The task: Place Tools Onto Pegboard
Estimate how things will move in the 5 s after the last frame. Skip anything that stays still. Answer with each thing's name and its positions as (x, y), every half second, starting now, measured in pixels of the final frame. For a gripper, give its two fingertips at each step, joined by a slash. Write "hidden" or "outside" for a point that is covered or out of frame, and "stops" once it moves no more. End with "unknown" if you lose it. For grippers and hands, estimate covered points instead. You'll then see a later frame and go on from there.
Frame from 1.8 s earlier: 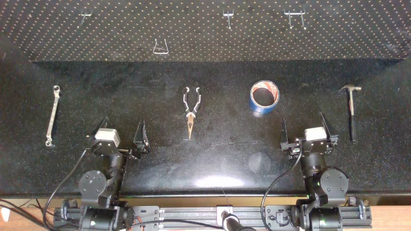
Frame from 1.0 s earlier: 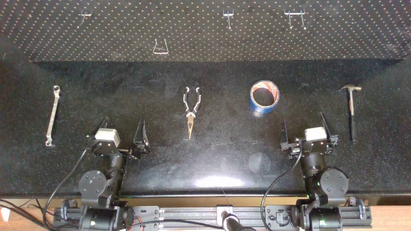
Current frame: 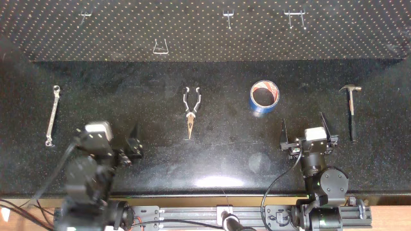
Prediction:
silver ring wrench: (53, 116) (53, 116) (53, 116) (53, 116) (53, 116) (53, 116) (53, 116) (53, 116) (49, 112) (43, 107) (45, 101)
robot's left gripper: (99, 126)/(133, 123) (25, 123)/(62, 110) (33, 127)/(67, 127) (40, 123)/(71, 124) (44, 120)/(74, 120) (45, 117)/(73, 117) (45, 113)/(73, 112) (43, 114)/(71, 112) (57, 112)/(57, 112) (56, 112)/(57, 112) (41, 93)/(41, 93)

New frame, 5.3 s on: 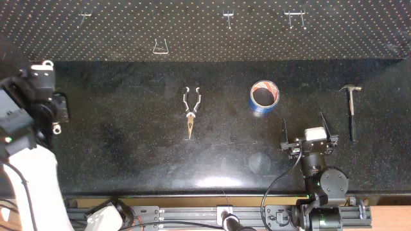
silver ring wrench: (52, 98) (62, 87) (72, 81) (82, 74) (90, 67) (86, 62) (87, 59) (85, 53) (87, 56) (87, 60) (89, 61)
robot's left gripper: (53, 92)/(53, 92) (62, 80)/(63, 80) (76, 70)/(76, 70) (79, 67)/(80, 67) (89, 62)/(89, 62) (85, 55)/(85, 55) (87, 54)/(87, 54) (84, 46)/(85, 46) (86, 49)/(86, 49) (87, 57)/(87, 57) (88, 55)/(88, 55)

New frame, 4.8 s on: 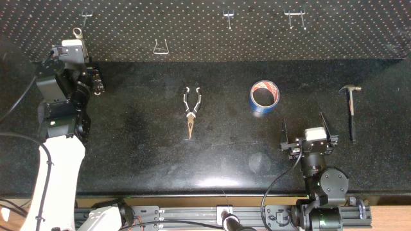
silver ring wrench: (88, 62) (90, 60) (91, 57) (95, 45) (98, 36) stops
robot's left gripper: (87, 57)/(87, 57) (89, 55)/(89, 55) (91, 51)/(91, 51) (93, 47)/(97, 47) (80, 47)/(110, 46) (102, 83)/(136, 84) (164, 101)/(197, 103) (177, 108)/(209, 103) (179, 97)/(209, 96) (176, 100)/(205, 99) (179, 101)/(208, 101)

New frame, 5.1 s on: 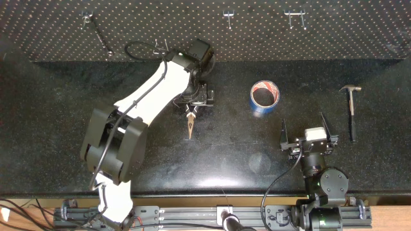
needle-nose pliers: (191, 112) (192, 112) (192, 112) (192, 112) (192, 112) (192, 112) (195, 107) (188, 94) (171, 84) hidden hidden
robot's left gripper: (179, 102)/(208, 102) (179, 104)/(208, 103) (181, 103)/(207, 102) (186, 102)/(202, 102) (187, 102)/(202, 102) (187, 102)/(202, 102) (189, 95)/(205, 94) (183, 79)/(201, 79) (162, 71)/(183, 70) (145, 43)/(166, 38) (132, 22)/(153, 16)

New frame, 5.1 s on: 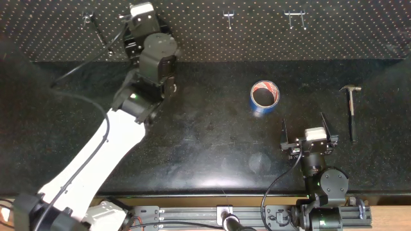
needle-nose pliers: hidden hidden hidden hidden (160, 34) (159, 41) (158, 44) stops
robot's left gripper: (135, 20)/(156, 14) (145, 16)/(165, 11) (149, 13)/(168, 8) (150, 22)/(168, 17) (149, 24)/(167, 20) (146, 36)/(163, 31) (149, 36)/(167, 31) (149, 37)/(166, 32) (143, 38)/(174, 30) (143, 52)/(177, 49) (112, 103)/(146, 106)

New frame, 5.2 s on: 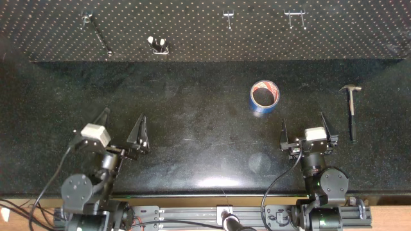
robot's left gripper: (108, 107)/(142, 113) (107, 110)/(140, 114) (112, 117)/(145, 120) stops
robot's right gripper: (282, 120)/(317, 113) (282, 120)/(317, 113) (282, 120)/(317, 113) (282, 120)/(317, 113) (282, 120)/(317, 113) (281, 118)/(315, 113) (260, 91)/(285, 94) (254, 79)/(283, 85) (240, 81)/(269, 84) (237, 82)/(265, 89) (236, 85)/(263, 92)

